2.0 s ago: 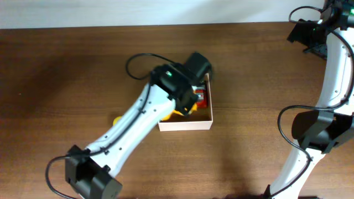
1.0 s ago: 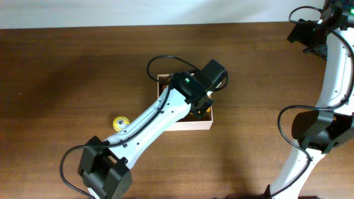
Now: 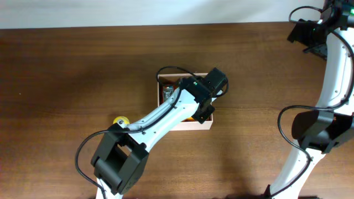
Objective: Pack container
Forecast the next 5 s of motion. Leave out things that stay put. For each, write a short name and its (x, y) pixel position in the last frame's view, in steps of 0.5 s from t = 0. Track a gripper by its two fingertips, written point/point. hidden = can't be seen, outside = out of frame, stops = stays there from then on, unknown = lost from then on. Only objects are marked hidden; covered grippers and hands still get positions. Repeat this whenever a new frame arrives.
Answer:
robot's left gripper: (195, 110)/(197, 112) (187, 107)/(201, 119) (187, 105)/(190, 108) (185, 109)/(188, 110) (175, 115)/(177, 117) (175, 103)/(181, 106) (156, 93)/(169, 97) (102, 91)/(125, 90) (110, 115)/(133, 118) (112, 124)/(136, 127) (113, 121)/(135, 124)

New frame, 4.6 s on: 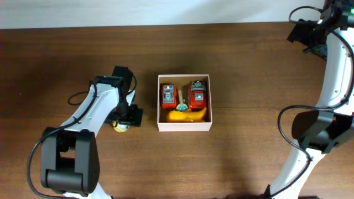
yellow-orange toy animal: (187, 116) (187, 116) (187, 116) (187, 116) (187, 116) (187, 116) (187, 116) (186, 116) (183, 118) stops
yellow ball with eye: (121, 124) (121, 124) (120, 124) (120, 122) (121, 119) (136, 117) (154, 115) (164, 114) (160, 115) (157, 116) (157, 116)
white cardboard box: (184, 103) (184, 103) (184, 103) (184, 103) (184, 103) (184, 103) (184, 103) (183, 103) (179, 104) (176, 105) (176, 105)
robot's left gripper: (113, 123)/(136, 126) (111, 121)/(133, 124) (110, 125)/(131, 127) (117, 125)/(127, 127) (116, 125)/(127, 126) (128, 90)/(140, 93) (163, 101)/(174, 107) (162, 114)/(171, 120) (153, 111)/(168, 120) (155, 102)/(171, 111) (155, 112)/(162, 117)

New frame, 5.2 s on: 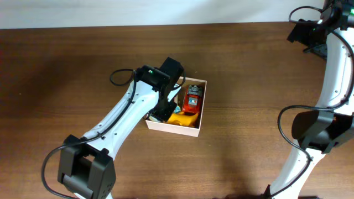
yellow-orange toy animal: (180, 119) (180, 119) (179, 119) (180, 119) (182, 119) (182, 119) (182, 119) (182, 119) (186, 119) (192, 118) (192, 118)
yellow ball with eye: (157, 116) (157, 116) (157, 116) (157, 116) (157, 116) (157, 116) (157, 116) (157, 116) (162, 117) (168, 118) (168, 118)
white cardboard box: (176, 105) (176, 105) (176, 105) (176, 105) (176, 105) (176, 105) (176, 105) (176, 105) (180, 105) (186, 105) (186, 105)
red toy truck: (192, 99) (192, 99) (192, 99) (192, 99) (192, 99) (192, 99) (192, 99) (192, 99) (195, 98) (200, 97) (200, 97)
blue rattle with wooden handle: (175, 104) (175, 104) (175, 104) (175, 104) (175, 104) (175, 104) (175, 104) (175, 104) (178, 104) (183, 104) (183, 104)
robot's left gripper: (155, 113)/(162, 117) (157, 111)/(164, 115) (158, 112)/(164, 116) (158, 111)/(164, 115) (161, 99)/(169, 103) (149, 89)/(162, 94) (123, 98)/(136, 100) (127, 113)/(139, 114) (138, 115)/(149, 115) (146, 117)/(157, 118) (130, 113)/(142, 113)

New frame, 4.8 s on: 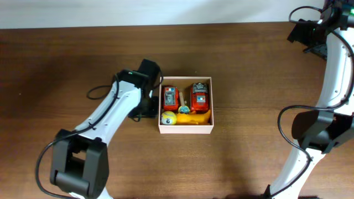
robot's left gripper: (140, 116)/(152, 116) (112, 91)/(138, 88) (106, 85)/(135, 82) (106, 85)/(135, 82) (105, 71)/(134, 67) (53, 34)/(96, 28) (82, 101)/(115, 101) (89, 123)/(119, 122) (91, 129)/(120, 128) stops

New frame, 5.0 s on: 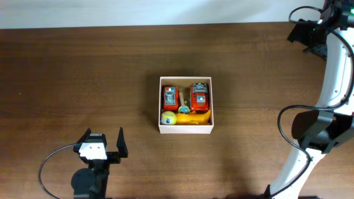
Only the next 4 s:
robot's right gripper: (293, 40)/(319, 53) (276, 36)/(303, 47) (245, 44)/(276, 44) (252, 95)/(283, 94) (248, 118)/(277, 116) (244, 125)/(272, 121) stops

